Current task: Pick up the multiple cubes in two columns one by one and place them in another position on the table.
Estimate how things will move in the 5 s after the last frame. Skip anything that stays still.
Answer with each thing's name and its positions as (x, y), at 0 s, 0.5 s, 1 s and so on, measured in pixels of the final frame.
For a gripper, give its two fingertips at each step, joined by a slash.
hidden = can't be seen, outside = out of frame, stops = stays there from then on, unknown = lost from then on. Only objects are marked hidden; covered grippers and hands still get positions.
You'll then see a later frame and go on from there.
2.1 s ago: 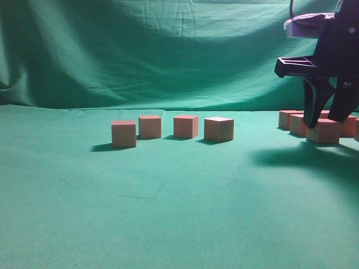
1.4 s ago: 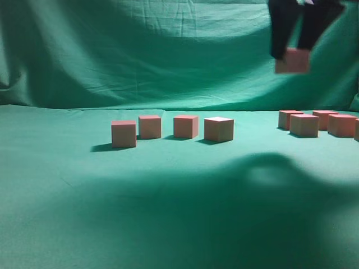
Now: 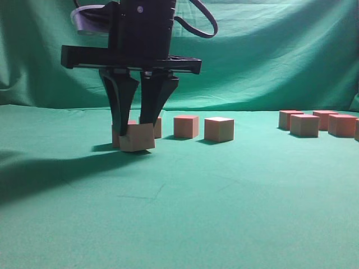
pink cube: (357, 130) (357, 130) (357, 130) (357, 130) (357, 130) (357, 130) (357, 130) hidden (312, 38) (209, 74) (177, 124)
black robot gripper: (121, 134)/(146, 129) (116, 134)/(150, 129) outside outside outside outside (351, 129)/(358, 126) (355, 103)/(358, 100) (303, 40)/(326, 35) (198, 75)/(224, 70) (167, 127)/(190, 119)

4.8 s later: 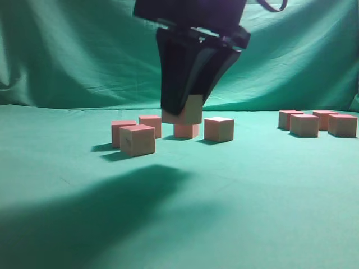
pink cube: (182, 110) (173, 138) (172, 141) (171, 144) stops
pink cube: (304, 126) (304, 126) (304, 126) (304, 126) (304, 126) (304, 126) (304, 126) (296, 91) (286, 51) (257, 49) (217, 96)
black robot gripper: (172, 112)/(194, 105) (163, 140)/(185, 132) (155, 99)/(188, 95) (147, 58)/(191, 58) (224, 61)/(271, 55) (290, 89)/(335, 80) (281, 121)/(323, 113) (274, 95)/(311, 86) (266, 58)/(298, 47) (235, 59)/(268, 46) (194, 106)/(230, 94)

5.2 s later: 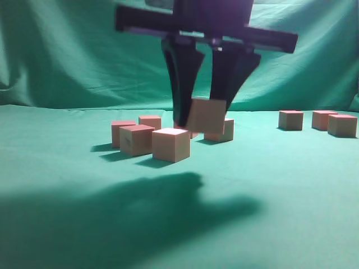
pink cube: (204, 115) (213, 139) (211, 143) (211, 146) (212, 152) stops
black robot gripper: (182, 125)/(218, 114) (192, 149)/(225, 137) (190, 153)/(223, 141) (190, 156)/(223, 144) (189, 160)/(230, 147) (191, 149)/(263, 134) (238, 134)/(297, 122) (285, 118)/(331, 109) (324, 108)/(358, 101) (320, 122)/(358, 117) (323, 129)/(358, 125)

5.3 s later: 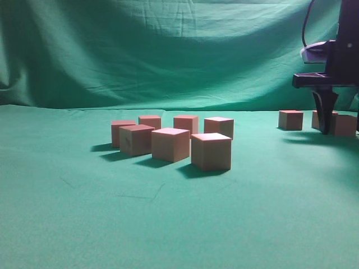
pink cube: (342, 126) (310, 105) (278, 85) (246, 64) (231, 108) (217, 145) (212, 152) (217, 161) (219, 162) (218, 165) (218, 166)
black robot gripper: (325, 134)/(358, 131) (291, 116)/(327, 112) (257, 99)/(296, 93) (223, 81)/(264, 74) (211, 127)/(246, 115) (200, 165)/(231, 151) (196, 171)/(227, 157) (202, 181)/(232, 165) (206, 184)/(244, 163) (209, 192)/(264, 159) outside

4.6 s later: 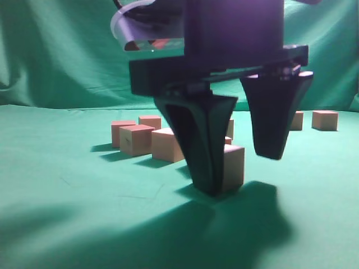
pink cube: (291, 120) (291, 120) (291, 120) (291, 120) (291, 120) (290, 120) (288, 120) (276, 66) (251, 29) hidden (181, 29)
black robot gripper: (210, 194)/(270, 158) outside outside (291, 38)/(340, 36) (277, 94)/(319, 93) (267, 114)/(305, 114) (273, 121)/(298, 118) (264, 71)/(287, 68) (236, 34)/(263, 27) outside (150, 37)/(201, 25)

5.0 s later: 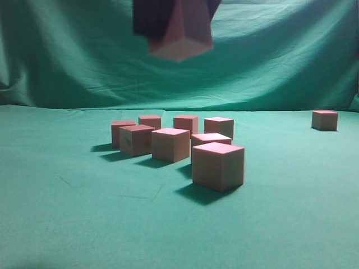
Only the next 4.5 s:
pink cube: (181, 29) (152, 98) (137, 138) (143, 169) (147, 175) stops
black robot gripper: (150, 37)/(201, 25) (126, 113)/(168, 95) (113, 153)/(151, 133) (120, 186)/(157, 165) (118, 198)/(160, 171) (84, 148)/(132, 130) outside (249, 23)/(291, 10) (297, 61)/(343, 53) (307, 102)/(351, 97)

